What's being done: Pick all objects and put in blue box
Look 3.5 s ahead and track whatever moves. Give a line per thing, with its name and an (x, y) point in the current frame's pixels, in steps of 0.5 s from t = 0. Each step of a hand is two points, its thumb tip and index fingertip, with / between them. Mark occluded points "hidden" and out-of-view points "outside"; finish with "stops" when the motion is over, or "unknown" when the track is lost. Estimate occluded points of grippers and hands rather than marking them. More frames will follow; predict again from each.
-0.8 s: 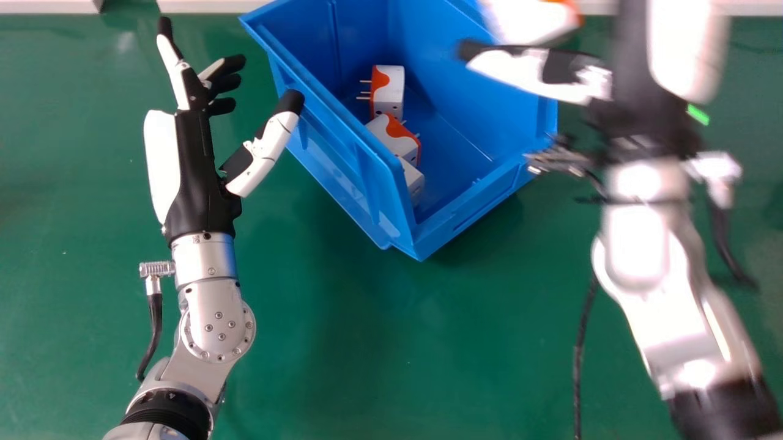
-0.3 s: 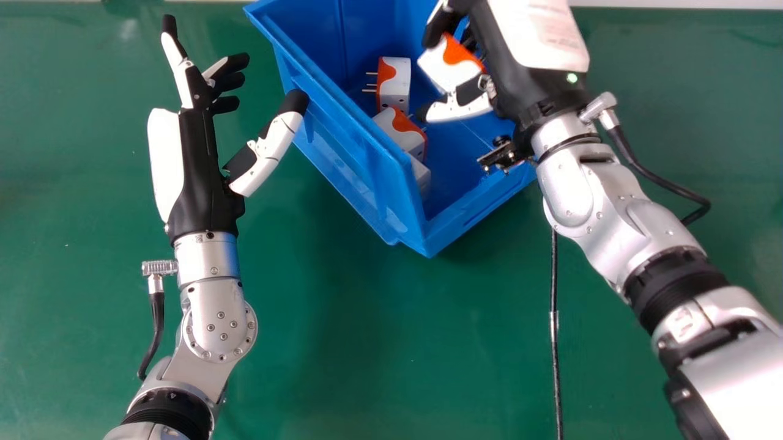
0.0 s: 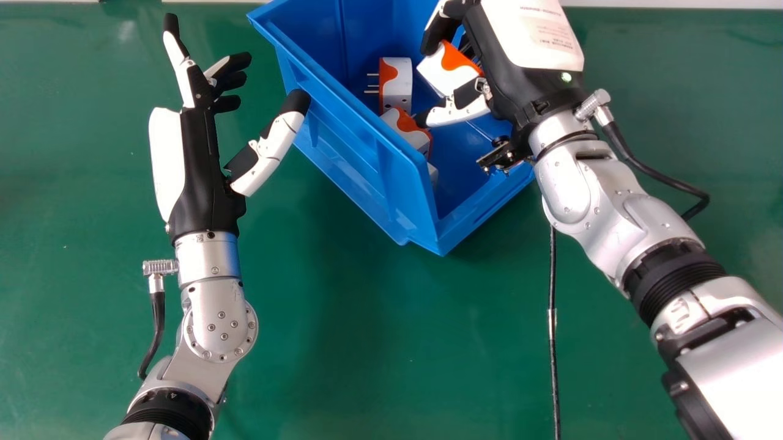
white and orange plug adapter: (450, 71) (445, 83) (447, 156) stops
left robot hand: (300, 94)/(170, 17) (301, 94)/(171, 17) (301, 94)/(171, 17) (298, 95)/(168, 17) (295, 96)/(165, 16) (288, 97)/(155, 14) (284, 103)/(154, 20) (279, 104)/(145, 21)
right robot hand: (417, 120)/(426, 49) (421, 131)/(421, 64) (409, 127)/(431, 5) (477, 170)/(554, 52) (545, 214)/(676, 99) (567, 214)/(682, 113) (566, 210)/(669, 115) (565, 213)/(663, 117)

